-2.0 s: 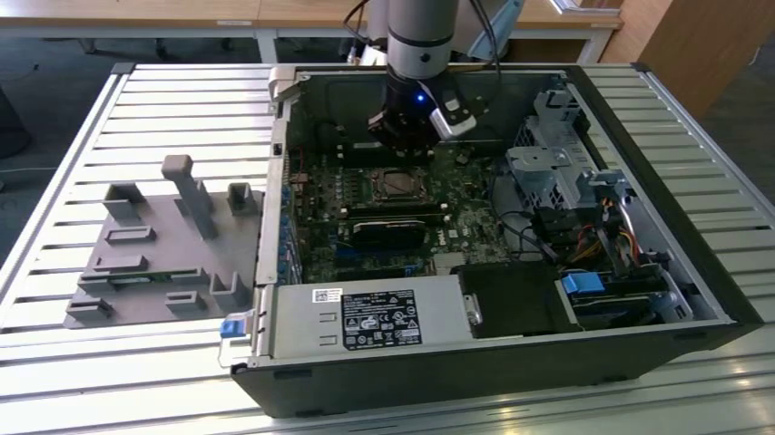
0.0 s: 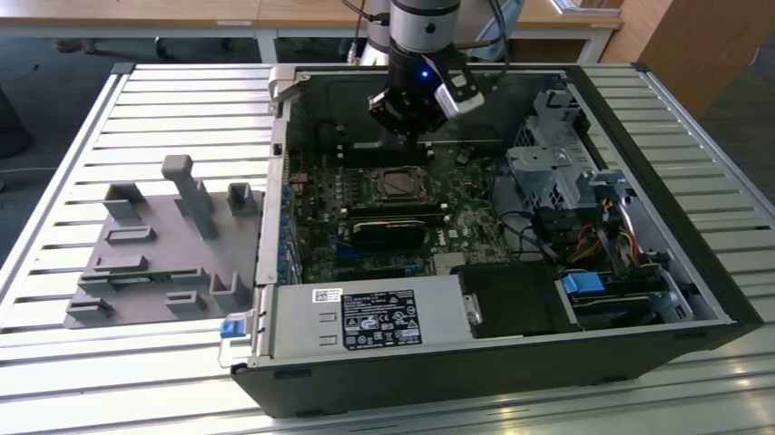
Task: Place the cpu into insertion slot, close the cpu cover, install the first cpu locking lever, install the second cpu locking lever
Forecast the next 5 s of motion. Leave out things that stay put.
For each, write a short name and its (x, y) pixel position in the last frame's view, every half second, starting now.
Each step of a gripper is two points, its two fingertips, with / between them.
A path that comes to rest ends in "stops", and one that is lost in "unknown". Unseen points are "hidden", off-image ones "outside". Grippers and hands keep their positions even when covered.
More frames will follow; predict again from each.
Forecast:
gripper: (413, 169)/(412, 169) (414, 173)/(413, 173) (416, 178)/(414, 178) (416, 182)/(414, 182) (417, 187)/(416, 187) (417, 188)/(416, 188) (417, 188)/(416, 188) (418, 192)/(417, 193) (418, 195)/(417, 196) (420, 200)/(418, 200) (420, 205)/(419, 205)

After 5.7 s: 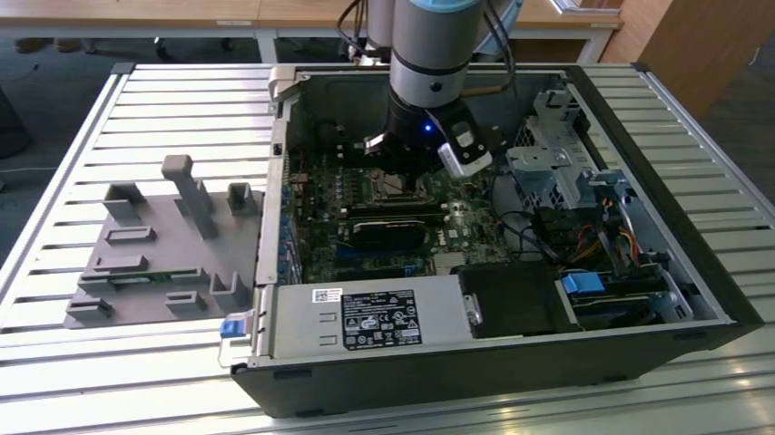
gripper: (415, 209)/(414, 209) (411, 211)/(410, 211) (403, 213)/(402, 213) (401, 216)/(399, 216) (400, 216)/(399, 216) (398, 217)/(396, 217) (394, 223)/(393, 223) (393, 224)/(392, 224) (389, 223)/(388, 224) stops

